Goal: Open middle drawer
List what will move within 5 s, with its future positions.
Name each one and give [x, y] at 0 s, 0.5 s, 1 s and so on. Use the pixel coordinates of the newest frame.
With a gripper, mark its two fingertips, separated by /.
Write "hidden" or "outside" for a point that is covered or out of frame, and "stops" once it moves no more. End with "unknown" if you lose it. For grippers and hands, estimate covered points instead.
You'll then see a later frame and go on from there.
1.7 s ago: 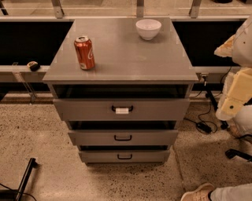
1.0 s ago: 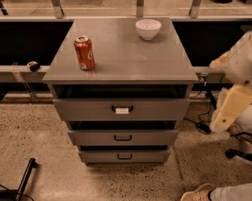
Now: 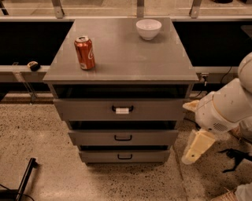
robot gripper: [183, 106]/[185, 162] [172, 116]/[174, 170] [161, 126]/[163, 177] [148, 134]/[150, 183] [141, 136]/[143, 185] [142, 135]/[144, 180] [145, 130]/[145, 173] [148, 124]/[146, 167] [150, 123]/[149, 163] [152, 124]/[151, 159] [153, 124]/[154, 155]

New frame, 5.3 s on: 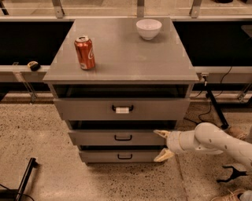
gray drawer with black handle: [123, 135] [123, 135] [123, 135] [123, 135] [123, 135] [123, 137] [123, 138] [123, 142] [123, 144] [123, 146] [123, 146]
robot gripper: [154, 131]/[155, 160] [153, 129]/[154, 160] [152, 125]/[153, 155] [153, 126]/[154, 149] [154, 128]/[154, 143] [154, 131]/[154, 144] [154, 133]/[154, 150] [154, 141]/[156, 160] [153, 148]/[155, 161] [152, 151]/[153, 159] [149, 147]/[151, 151]

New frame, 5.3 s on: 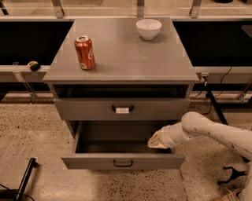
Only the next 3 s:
gray drawer with black handle: [123, 147] [123, 147] [123, 148] [123, 151] [123, 153] stops
robot gripper: [148, 144]/[149, 146] [147, 146]/[148, 149] [146, 150]/[147, 153] [146, 156]/[148, 159] [148, 161]/[149, 164] [150, 161]/[152, 164] [151, 159]/[152, 162]

